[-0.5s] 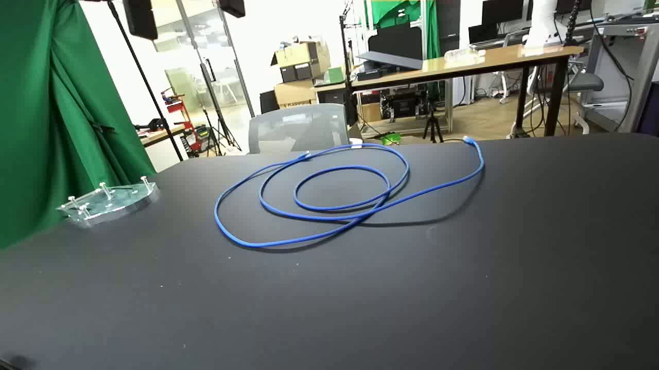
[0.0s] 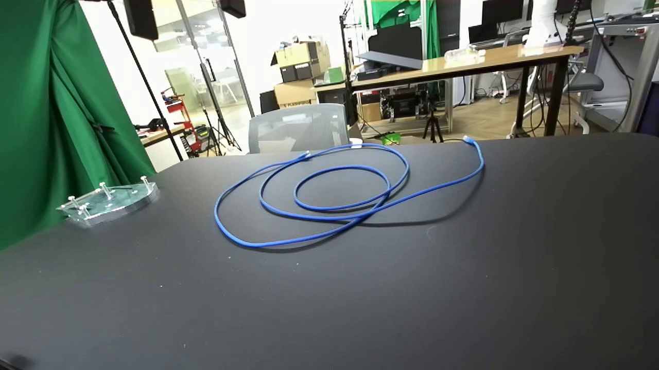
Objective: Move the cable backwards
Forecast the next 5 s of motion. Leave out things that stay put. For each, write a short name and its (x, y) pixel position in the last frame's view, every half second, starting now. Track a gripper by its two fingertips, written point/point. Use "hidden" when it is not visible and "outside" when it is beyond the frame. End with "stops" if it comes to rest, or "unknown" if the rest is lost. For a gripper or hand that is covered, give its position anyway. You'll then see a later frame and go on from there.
gripper: (230, 15)/(148, 36) (243, 15)/(162, 37) (381, 1)/(308, 32) (406, 13)/(336, 40) (406, 50)/(344, 62) (442, 80)/(385, 87) (428, 111)/(378, 114) (428, 117)/(380, 120) (428, 145)/(384, 146) (422, 174)/(384, 172) (413, 176)/(397, 175)

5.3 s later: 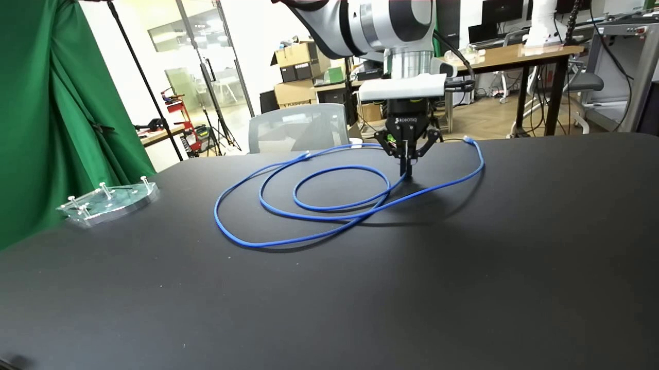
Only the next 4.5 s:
blue ethernet cable: (338, 192) (335, 191) (333, 190) (325, 191) (277, 218) (218, 264) (243, 268) (274, 269) (305, 270) (305, 270)
gripper: (408, 177)/(403, 177) (407, 175)/(405, 175) (393, 140)/(390, 140) (354, 123)/(351, 123) (283, 145)/(279, 145) (229, 202)/(225, 201) (345, 236)/(340, 234) (418, 238)/(413, 236) (470, 237)/(455, 231) (489, 216)/(438, 198)

